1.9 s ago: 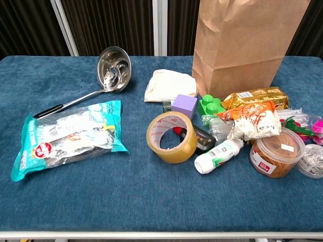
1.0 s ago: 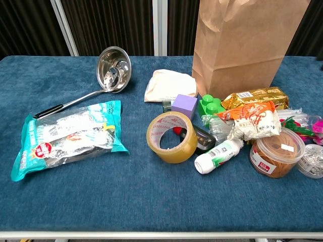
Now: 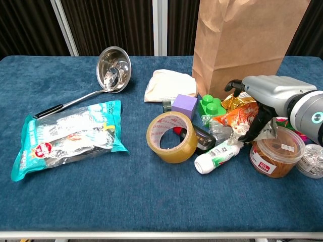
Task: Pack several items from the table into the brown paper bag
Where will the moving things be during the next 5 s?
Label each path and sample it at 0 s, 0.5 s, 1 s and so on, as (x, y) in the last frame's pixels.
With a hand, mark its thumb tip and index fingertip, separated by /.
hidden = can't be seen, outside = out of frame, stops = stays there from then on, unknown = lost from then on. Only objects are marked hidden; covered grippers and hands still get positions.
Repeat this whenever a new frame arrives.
orange and white snack packet: (248, 122) (253, 119) (262, 66) hidden hidden hidden hidden hidden hidden hidden hidden
silver and black robot hand: (240, 140)/(226, 90) (239, 128)/(236, 103) (243, 72)/(241, 40) outside outside outside outside outside outside (303, 95)/(274, 65) (302, 154)/(260, 121)

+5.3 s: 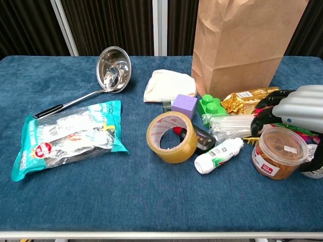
clear jar of rubber bands: (279, 153) (279, 153) (275, 146) (263, 123) (250, 49) hidden hidden hidden hidden hidden hidden
silver and black robot hand: (300, 168)/(254, 135) (299, 166)/(258, 134) (292, 160)/(253, 127) (281, 138)/(245, 101) (270, 67)/(233, 21) outside outside outside outside outside outside

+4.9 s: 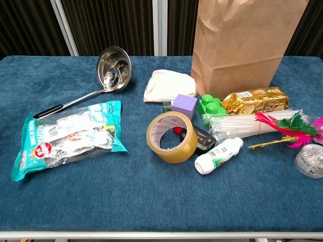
gold foil snack pack: (255, 101) (255, 101) (255, 101) (255, 102) (259, 93) (252, 21) hidden hidden hidden hidden hidden
silver and black robot hand: outside (306, 101)/(288, 72) (276, 106)/(261, 79) (265, 113)/(247, 88) (260, 103)/(251, 78) (253, 36)/(250, 0) outside outside outside outside outside

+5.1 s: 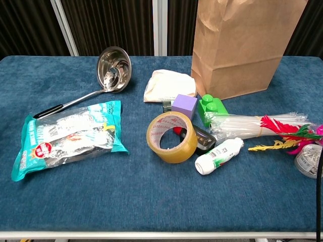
clear pack of white straws: (256, 127) (256, 127) (256, 127) (256, 127) (256, 127) (256, 127) (257, 129) (245, 105) hidden hidden hidden
silver and black robot hand: outside (252, 42)/(237, 0) (265, 108)/(235, 66) (258, 132)/(230, 93) (258, 141)/(232, 103) (257, 145)/(235, 112) (252, 143)/(238, 117) (238, 116)/(227, 88) outside outside outside

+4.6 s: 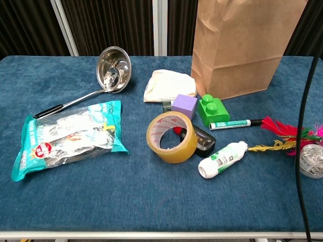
green and white marker: (237, 124) (237, 124) (237, 124) (237, 124) (237, 124) (237, 124) (237, 124) (237, 124) (237, 124) (238, 127) (240, 130)
silver and black robot hand: outside outside outside outside outside (210, 77)/(174, 34) (230, 105)/(207, 73) (220, 117)/(200, 86) (214, 122)/(196, 91) (213, 126)/(195, 95) (215, 126)/(196, 96)

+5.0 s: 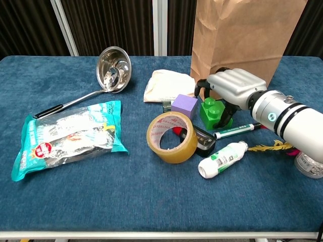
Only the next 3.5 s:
green toy building block: (216, 114) (216, 114) (203, 101) hidden hidden hidden hidden hidden
purple cube: (184, 107) (184, 107) (177, 106) (187, 108) (189, 109) stops
silver and black robot hand: (215, 126)/(196, 96) (213, 129)/(197, 98) (202, 116)/(185, 83) outside outside outside outside outside

